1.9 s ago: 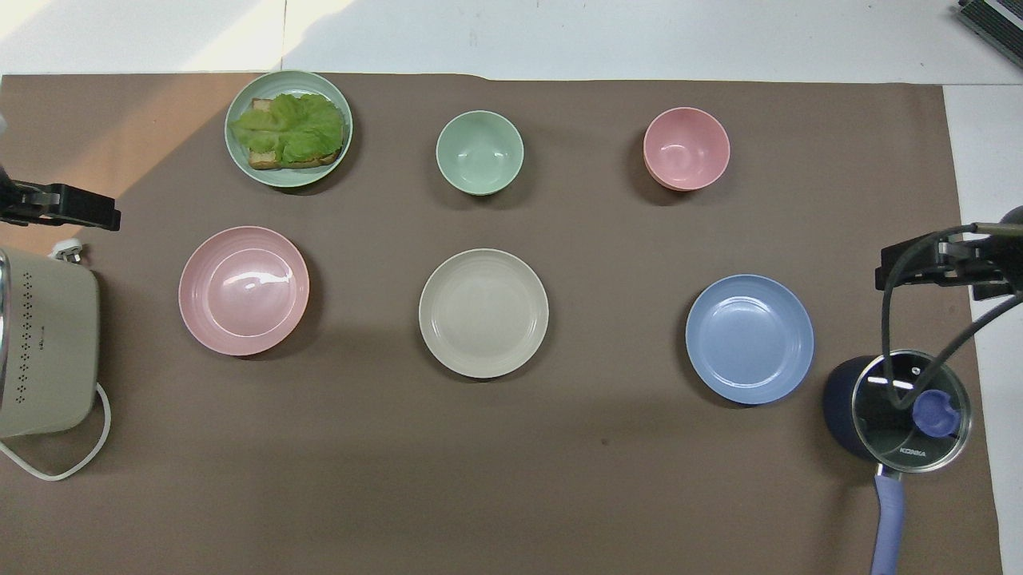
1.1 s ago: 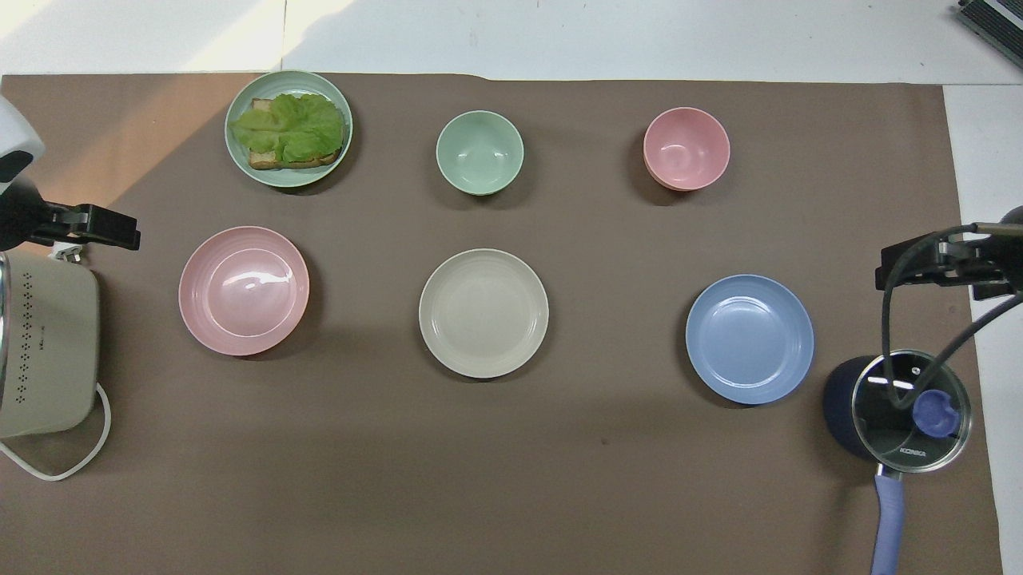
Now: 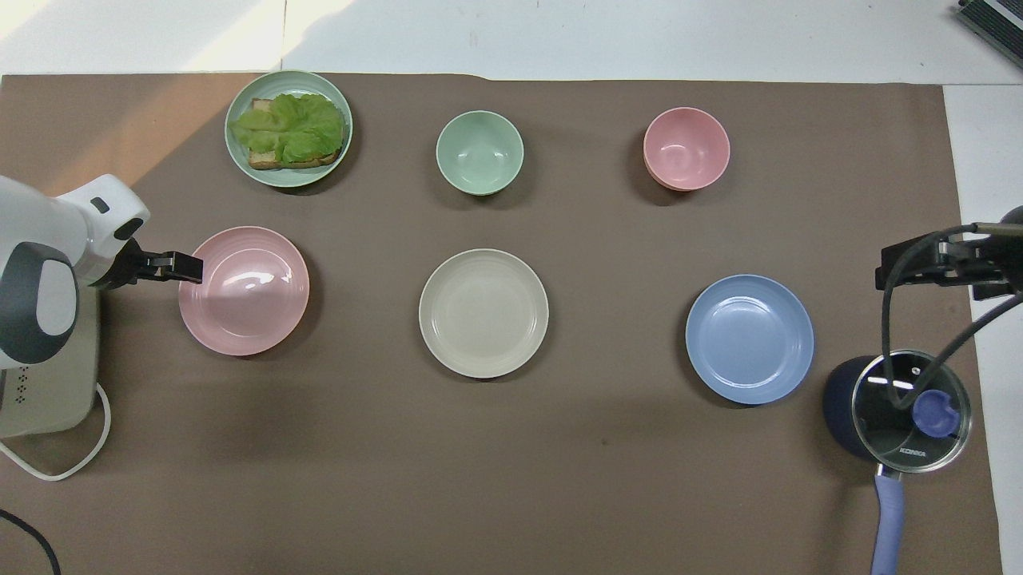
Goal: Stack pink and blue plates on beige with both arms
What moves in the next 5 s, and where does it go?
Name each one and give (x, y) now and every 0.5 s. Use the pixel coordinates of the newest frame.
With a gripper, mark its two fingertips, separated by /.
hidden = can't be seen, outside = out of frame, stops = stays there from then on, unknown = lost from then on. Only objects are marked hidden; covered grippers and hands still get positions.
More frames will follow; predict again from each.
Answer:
pink plate: (243, 291) (243, 291) (243, 291) (269, 308) (362, 307) (445, 318) (478, 326) (482, 319) stops
robot's left gripper: (196, 281)/(137, 283) (211, 308)/(154, 314) (202, 318)/(177, 322) (179, 317)/(176, 318) (247, 313)/(243, 314) (394, 335)/(390, 336) (420, 332)/(398, 338) (309, 275)/(248, 283) (194, 234)/(124, 235) (150, 225)/(67, 223) (139, 226)/(54, 225)
robot's right gripper: (976, 288)/(883, 279) (976, 288)/(883, 279) (976, 288)/(883, 279) (976, 288)/(883, 279) (976, 288)/(883, 279) (976, 288)/(883, 279) (978, 286)/(885, 276) (973, 266)/(882, 257) (930, 268)/(850, 263) (853, 288)/(790, 287) (843, 314)/(789, 313)

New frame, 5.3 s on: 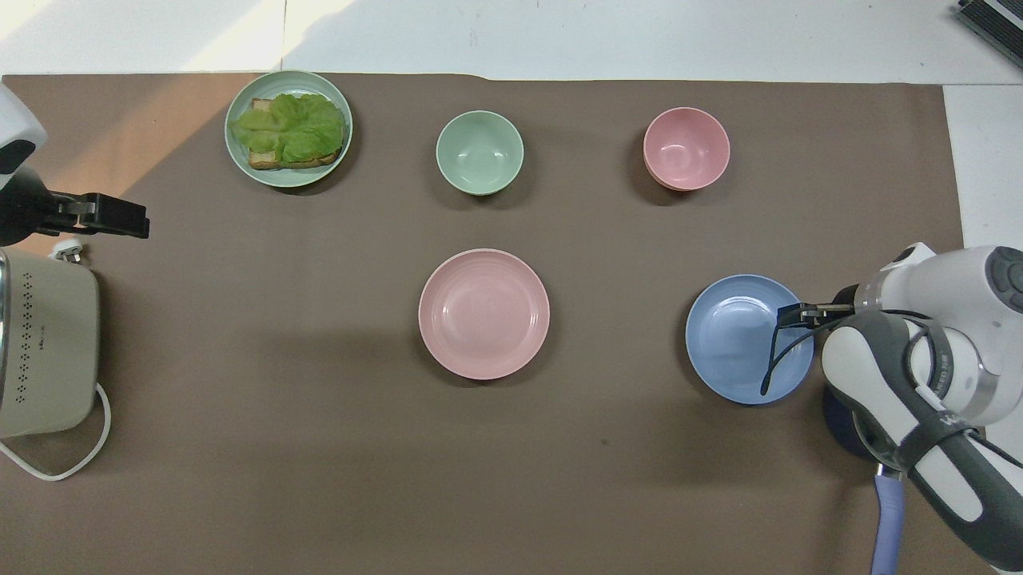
blue plate: (750, 339) (747, 333) (726, 311) (675, 283) (600, 282) (505, 304) (488, 308) stops
robot's right gripper: (831, 324)/(783, 322) (806, 325)/(799, 325) (808, 311)/(804, 311) (728, 277)/(725, 277) (608, 299)/(605, 299) (567, 311)/(564, 311) (553, 317)/(549, 316) (574, 319)/(530, 308) (703, 268)/(641, 252) (880, 265)/(805, 251) (981, 273)/(889, 261)

